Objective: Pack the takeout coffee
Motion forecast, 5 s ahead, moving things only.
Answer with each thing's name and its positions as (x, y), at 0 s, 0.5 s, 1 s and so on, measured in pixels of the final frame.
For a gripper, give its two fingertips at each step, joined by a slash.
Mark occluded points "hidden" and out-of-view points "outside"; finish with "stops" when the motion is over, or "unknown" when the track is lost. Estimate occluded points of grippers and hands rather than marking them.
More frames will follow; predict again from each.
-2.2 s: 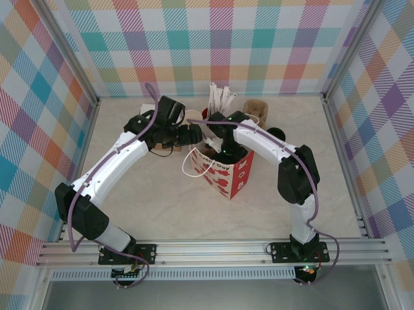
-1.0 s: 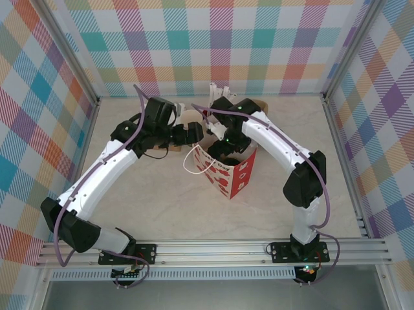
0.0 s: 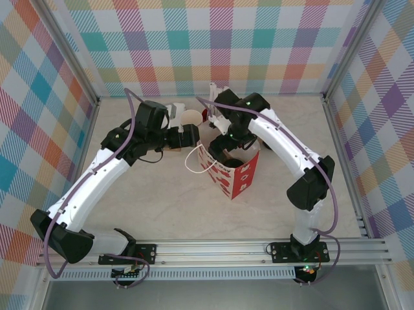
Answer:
red and white paper bag: (228, 157) (229, 157) (230, 156) (230, 156) (229, 157) (221, 159) (209, 162) (202, 164) stops
coffee cup with black lid: (233, 165) (234, 165) (235, 165) (235, 165) (234, 166) (225, 170) (212, 174) (205, 176) stops
brown pulp cup carrier: (226, 162) (227, 162) (228, 161) (228, 161) (227, 161) (219, 164) (208, 168) (201, 170) stops
robot's left gripper: (173, 138)/(196, 135) (170, 137)/(194, 133) (170, 138)/(193, 133) (191, 145)/(210, 137) (195, 146)/(207, 142) (192, 145)/(198, 144) (182, 142)/(182, 142) (172, 144)/(172, 144) stops
robot's right gripper: (217, 158)/(236, 145) (219, 148)/(239, 134) (227, 133)/(250, 120) (261, 130)/(288, 124) (267, 134)/(295, 130) (267, 134)/(294, 131) (256, 129)/(278, 129) (241, 114)/(256, 117) (226, 107)/(238, 111) (229, 109)/(231, 110) (237, 104)/(237, 104)

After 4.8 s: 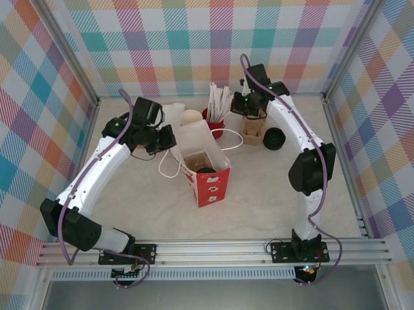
white paper-wrapped straw: (224, 112) (229, 106) (230, 108) (228, 113) (210, 131) (200, 143) (203, 146) (205, 149) (208, 152) stops
robot's left gripper: (172, 143)/(173, 143) (174, 142)/(175, 142) (175, 142)/(176, 141) (176, 141)/(177, 140) (176, 141)/(177, 140) (177, 140)/(178, 139) (177, 140)/(178, 139) (177, 141)/(178, 140) (177, 140)/(180, 139) (175, 141)/(182, 138) (166, 141)/(187, 131)
robot's right gripper: (232, 110)/(233, 110) (245, 91)/(245, 91) (259, 90)/(259, 90) (249, 104)/(249, 104) (226, 119)/(226, 119) (205, 132)/(205, 132) (199, 139)/(200, 139) (196, 139)/(201, 138) (191, 137)/(209, 130) (197, 132)/(220, 123) (218, 131)/(244, 121)

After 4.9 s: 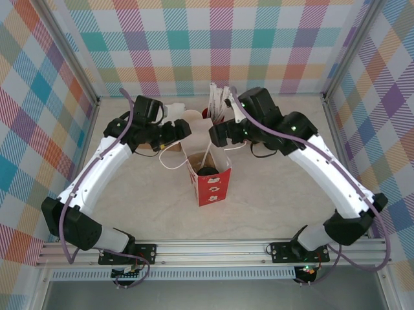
white paper napkin: (160, 123) (160, 123) (160, 123) (160, 123) (160, 123) (160, 123) (160, 123) (161, 122) (161, 120) (160, 117) (164, 109)
robot's left gripper: (169, 141)/(187, 133) (152, 132)/(173, 120) (125, 128)/(142, 112) (128, 136)/(143, 123) (133, 136)/(146, 125) (133, 138)/(147, 127) (135, 139)/(147, 130) (141, 136)/(147, 131) (143, 133)/(147, 130) (144, 127)/(145, 127) (140, 101)/(140, 101)
robot's right gripper: (214, 132)/(239, 123) (231, 136)/(257, 128) (238, 142)/(265, 134) (240, 145)/(266, 137) stops

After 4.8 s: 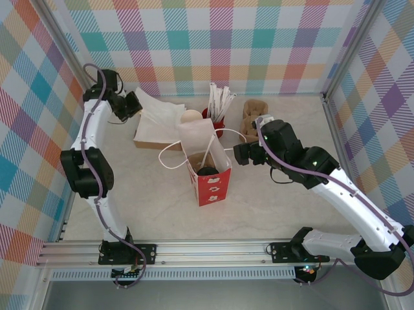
white paper napkin: (159, 115) (172, 100) (184, 86) (207, 99) (212, 110) (215, 117) (215, 119) (215, 121) (213, 124) (206, 132) (203, 142)
robot's left gripper: (141, 110)/(141, 110) (145, 87)/(145, 87) (175, 72)/(175, 72) (198, 93)/(198, 93) (204, 103)/(204, 103) (205, 104)/(205, 104) (203, 104)/(203, 104) (192, 102)/(199, 117) (145, 118)/(169, 132) (125, 143)/(152, 148) (122, 145)/(149, 148)
robot's right gripper: (239, 147)/(265, 140) (238, 148)/(264, 139) (232, 140)/(256, 123) (213, 134)/(230, 108) (203, 120)/(216, 90) (199, 121)/(205, 101) (205, 124)/(206, 121) (212, 123)/(212, 123) (211, 120)/(212, 120) (199, 129)/(200, 129) (195, 141)/(195, 140)

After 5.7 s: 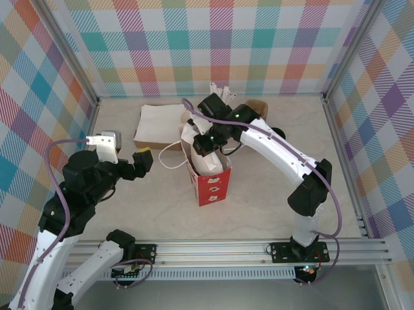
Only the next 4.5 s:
robot's left gripper: (122, 145)/(149, 148) (123, 145)/(150, 148) (126, 144)/(153, 147) (127, 144)/(153, 145) (114, 145)/(142, 138) (110, 152)/(137, 143) (110, 164)/(135, 154) (116, 168)/(139, 161) (122, 162)/(145, 158) (131, 156)/(152, 153)
robot's right gripper: (197, 151)/(197, 150) (198, 157)/(198, 157) (194, 155)/(203, 150) (193, 146)/(209, 137) (220, 131)/(244, 118) (274, 129)/(301, 128) (282, 150)/(307, 153) (280, 154)/(302, 157) (272, 153)/(293, 153) (271, 151)/(292, 150)

